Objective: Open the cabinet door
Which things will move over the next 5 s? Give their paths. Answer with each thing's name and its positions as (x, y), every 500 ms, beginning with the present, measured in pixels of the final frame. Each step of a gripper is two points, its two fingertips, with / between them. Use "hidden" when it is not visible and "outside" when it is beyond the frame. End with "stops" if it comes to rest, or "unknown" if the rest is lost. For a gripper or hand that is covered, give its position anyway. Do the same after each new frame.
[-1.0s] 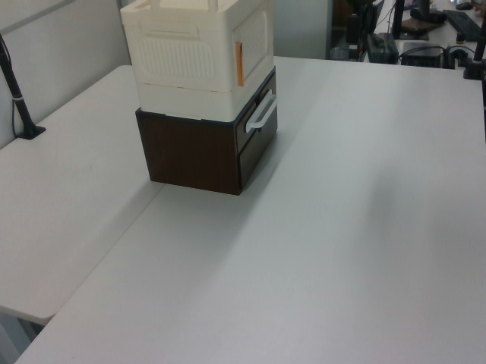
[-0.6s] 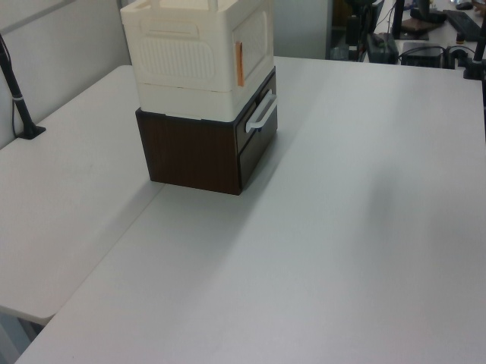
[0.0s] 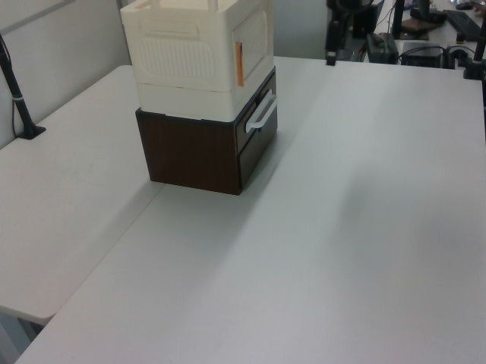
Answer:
cream cabinet door with orange handle: (252, 44) (252, 44) (252, 44) (253, 44) (255, 45) (268, 44) (289, 42) (299, 42) (301, 41) (308, 34) (318, 25)
gripper: (338, 52)/(330, 68) (275, 60)/(267, 76) (248, 51)/(240, 65) (242, 57)/(239, 61) (242, 59)/(240, 61) (276, 64)/(272, 70) (331, 31)/(324, 48) (345, 4)/(338, 20) outside/(316, 12) (320, 35)/(315, 48) (345, 44)/(338, 58)

